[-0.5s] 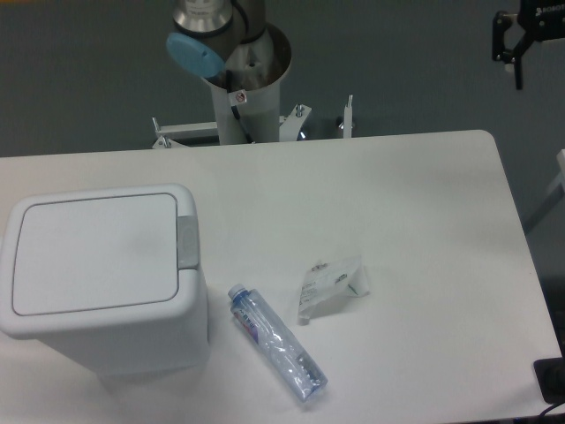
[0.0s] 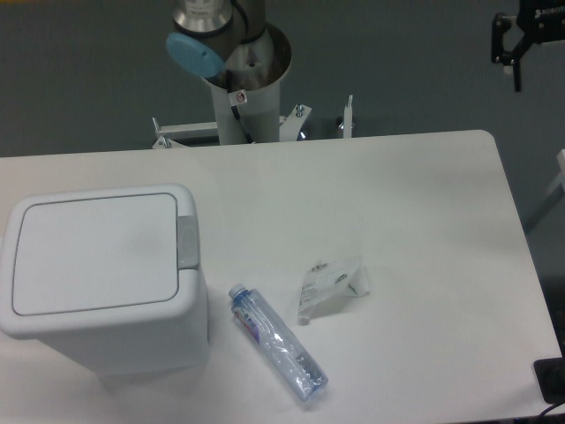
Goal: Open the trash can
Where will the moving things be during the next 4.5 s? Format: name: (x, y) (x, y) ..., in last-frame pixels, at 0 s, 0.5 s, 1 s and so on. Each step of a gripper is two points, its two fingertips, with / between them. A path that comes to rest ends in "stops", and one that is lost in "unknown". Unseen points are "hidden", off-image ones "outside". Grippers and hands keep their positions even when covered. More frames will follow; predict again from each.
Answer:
white trash can lid: (96, 254) (96, 254) (96, 254) (96, 254) (96, 254) (96, 254) (96, 254) (51, 235) (27, 229) (19, 233)
gripper: outside/(523, 86) (559, 128)/(489, 140) (433, 183)/(368, 201) (277, 220)/(213, 230) (261, 232)/(199, 242) (256, 233)/(195, 243) (254, 234)/(193, 244) (254, 237)/(194, 246) (256, 233)/(193, 242) (365, 214)/(302, 228)

